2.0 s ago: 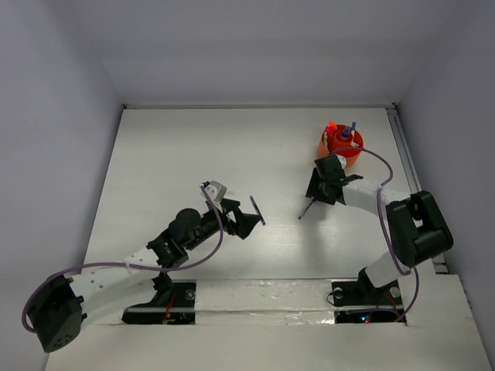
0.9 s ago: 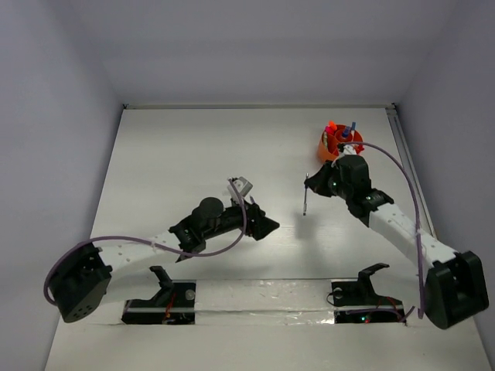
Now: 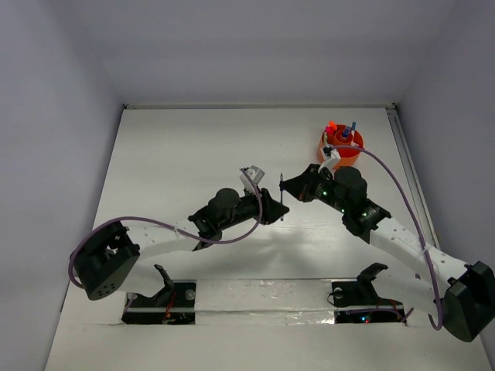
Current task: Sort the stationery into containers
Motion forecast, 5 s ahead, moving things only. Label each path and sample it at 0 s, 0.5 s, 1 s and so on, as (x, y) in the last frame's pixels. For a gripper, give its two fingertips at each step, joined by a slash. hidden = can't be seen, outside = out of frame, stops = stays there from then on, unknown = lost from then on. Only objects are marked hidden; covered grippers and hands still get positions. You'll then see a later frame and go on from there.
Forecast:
blue ballpoint pen: (282, 197) (264, 196) (218, 184) (210, 184) (223, 179) (222, 177) (227, 181) (240, 192) (257, 205) (264, 207) (265, 204)
blue pen cap: hidden hidden (224, 211) (224, 211) (224, 211) (225, 211) (236, 201) (257, 178) (263, 171) (265, 174) (266, 178)
robot's left gripper: (284, 205)/(288, 207) (270, 207)/(271, 208) (225, 191)/(226, 192) (221, 193)/(223, 193) (231, 186)/(232, 187) (232, 185)/(234, 186) (235, 186)/(236, 187) (249, 203)/(250, 204) (263, 217)/(264, 218) (268, 217)/(269, 218) (271, 214)/(272, 214)
robot's right gripper: (280, 184)/(280, 184) (273, 188)/(278, 188) (253, 200)/(255, 199) (222, 209)/(230, 204) (218, 212)/(227, 205) (220, 208)/(222, 206) (226, 213)/(228, 211) (263, 165)/(265, 164) (266, 159)/(268, 159) (264, 165)/(265, 165) (266, 166)/(268, 166)

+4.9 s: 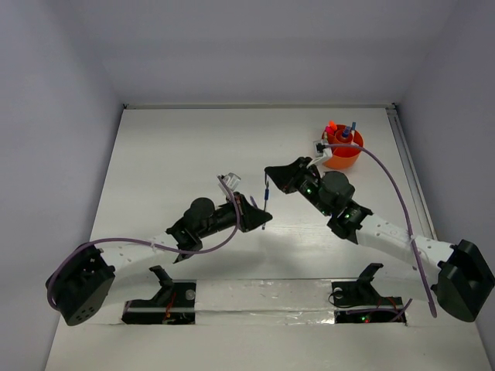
blue ballpoint pen: (265, 205) (265, 203) (265, 202) (264, 204) (261, 209) (258, 204) (254, 197) (257, 200) (261, 203) (265, 197) (315, 155)
blue pen cap: (266, 178) (265, 179) (265, 181) (264, 184) (263, 190) (261, 184) (253, 177) (257, 180) (262, 183) (266, 178) hidden
robot's left gripper: (271, 214)/(272, 215) (271, 211)/(272, 212) (271, 209)/(272, 210) (269, 213)/(270, 213) (264, 217)/(265, 217) (262, 219)/(263, 220) (260, 206)/(261, 207) (265, 210)/(265, 211) (267, 214)/(268, 215) (266, 212)/(269, 218) (255, 204)/(267, 216)
robot's right gripper: (266, 166)/(268, 166) (266, 168)/(267, 168) (264, 173)/(266, 173) (262, 178)/(264, 178) (263, 186)/(264, 185) (258, 195)/(259, 195) (260, 200)/(269, 198) (257, 187)/(271, 177) (250, 195)/(255, 189) (254, 187)/(255, 186) (318, 137)/(319, 138)

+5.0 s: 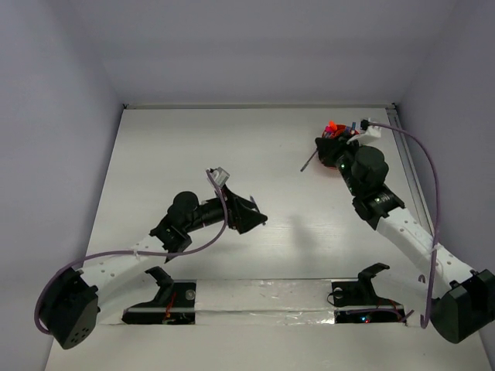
blue ballpoint pen: (315, 155) (346, 149) (358, 147) stops
purple pen: (258, 210) (258, 210) (258, 210) (258, 210) (258, 210) (258, 210) (258, 210) (259, 209) (261, 209) (246, 204) (238, 202)
robot's left gripper: (255, 204)/(267, 216) (242, 201)/(258, 213) (241, 203)/(257, 215) (242, 203)/(258, 215) (242, 204)/(258, 215) (236, 198)/(253, 208) (222, 198)/(241, 202) (219, 204)/(237, 206) (227, 213)/(244, 215) (234, 211)/(248, 212) (239, 206)/(248, 207)
robot's right gripper: (318, 137)/(320, 138) (369, 135)/(371, 136) (369, 126)/(371, 127) (362, 129)/(366, 131) (355, 122)/(369, 129) (280, 169)/(289, 169) (250, 204)/(262, 199) (252, 204)/(257, 202) (258, 201)/(258, 201) (240, 188)/(240, 188) (232, 195)/(233, 195)

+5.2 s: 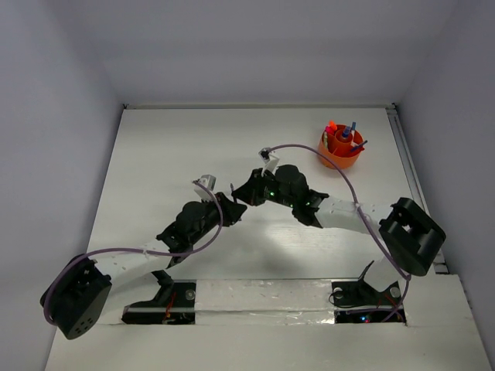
purple pen: (236, 202) (232, 202) (216, 194) (199, 186) (193, 187) (190, 186) (194, 186) (213, 193) (242, 209) (254, 209) (257, 207)
clear pen cap: (229, 192) (229, 192) (229, 192) (229, 192) (229, 192) (229, 192) (233, 193) (249, 189) (259, 172) stops
robot's left gripper: (242, 205)/(245, 205) (239, 204)/(241, 205) (226, 189)/(228, 189) (211, 187)/(213, 188) (204, 188)/(206, 189) (202, 187)/(204, 187) (203, 186)/(205, 187) (226, 196)/(227, 196) (254, 219)/(255, 219) (263, 215)/(264, 216) (267, 213)/(268, 213)
robot's right gripper: (232, 194)/(232, 193) (237, 187)/(244, 182) (244, 194)/(248, 191) (220, 189)/(229, 176) (225, 196)/(232, 184) (224, 193)/(228, 186) (226, 190)/(228, 188) (248, 182)/(250, 181) (257, 160)/(260, 160) stops

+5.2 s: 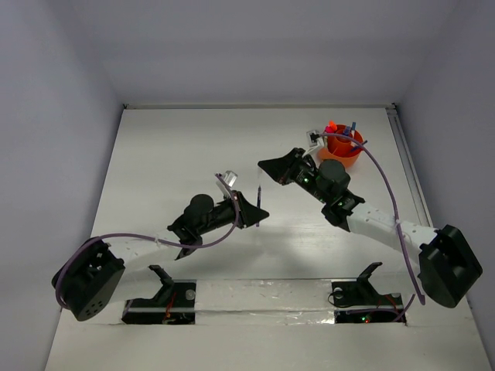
clear pen cap: (259, 169) (258, 172) (256, 175) (256, 175) (257, 173) (258, 172) (257, 174) (257, 178) (257, 181) (258, 185) (263, 187)
robot's right gripper: (259, 161)/(261, 161) (256, 165)/(257, 165) (255, 167)/(256, 167) (256, 168)/(257, 168) (258, 163)/(260, 163) (258, 163)/(260, 163) (256, 166)/(257, 166) (256, 171)/(258, 171) (255, 175)/(257, 174) (255, 181)/(257, 180) (262, 186)/(264, 186)

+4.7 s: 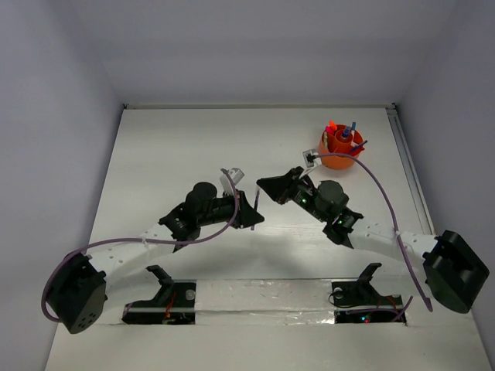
purple pen: (255, 209) (254, 206) (253, 182) (248, 186) (250, 199) (252, 201) (283, 167) (364, 151) (359, 148) (356, 150) (355, 151)
clear pen cap: (258, 187) (265, 187) (258, 159) (251, 162) (256, 174) (257, 177) (294, 148) hidden hidden hidden hidden
robot's left gripper: (262, 214)/(263, 215) (260, 210)/(261, 210) (261, 187)/(262, 187) (255, 192)/(256, 193) (260, 203)/(261, 204) (262, 204)/(263, 205) (254, 200)/(263, 212) (247, 207)/(257, 219) (240, 204)/(255, 219) (240, 204)/(255, 218) (236, 201)/(253, 214)
robot's right gripper: (256, 184)/(258, 183) (264, 187)/(266, 187) (253, 217)/(254, 216) (262, 206)/(275, 201) (249, 191)/(260, 185) (249, 189)/(249, 189) (285, 155)/(285, 155) (369, 137)/(370, 138) (366, 133)/(367, 133) (360, 134)/(361, 134) (351, 126)/(370, 138)

